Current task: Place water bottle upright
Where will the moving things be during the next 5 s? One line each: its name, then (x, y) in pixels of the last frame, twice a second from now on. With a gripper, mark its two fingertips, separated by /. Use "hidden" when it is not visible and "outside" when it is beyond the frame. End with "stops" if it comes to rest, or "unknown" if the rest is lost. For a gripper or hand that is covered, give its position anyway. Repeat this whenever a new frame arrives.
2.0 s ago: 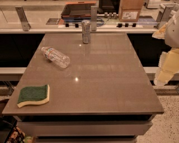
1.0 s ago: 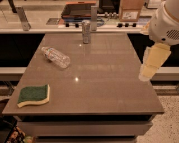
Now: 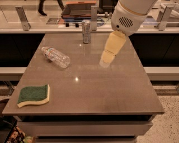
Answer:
robot gripper with yellow fingers: (103, 66)/(112, 29) (84, 61)/(104, 31) (71, 60)/(100, 34) (63, 59)/(94, 35) (61, 58)/(93, 35) (60, 56)/(92, 35) (56, 54)/(88, 36) (49, 57)/(80, 39) (42, 60)/(72, 42) (37, 60)/(68, 44) (36, 60)/(67, 44)

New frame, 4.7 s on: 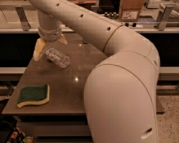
clear plastic water bottle: (56, 57) (56, 57) (56, 57) (56, 57) (57, 57) (57, 56) (57, 55) (58, 55) (61, 52) (64, 49) (63, 43)
robot gripper with yellow fingers: (36, 60)/(67, 44) (37, 60)/(68, 44) (39, 61)/(68, 46) (43, 62)/(67, 48) (47, 61)/(65, 50) (50, 60)/(62, 51) (50, 60)/(62, 51) (51, 60)/(63, 50) (54, 57)/(66, 48) (57, 53)/(68, 45) (56, 47)/(66, 39)

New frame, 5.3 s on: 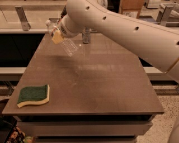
clear plastic water bottle: (62, 38) (57, 34) (53, 34) (51, 36) (52, 38) (52, 41) (53, 42) (52, 41) (50, 40) (43, 43) (39, 44)
robot gripper with yellow fingers: (54, 42)/(64, 35) (50, 39)/(59, 31) (46, 39)/(55, 31) (44, 40)/(53, 32) (44, 41)/(53, 34) (45, 43)/(54, 36) (46, 44)/(55, 37) (44, 44)/(54, 36) (43, 43)/(54, 36) (36, 46)/(47, 39) (28, 50)/(46, 37)

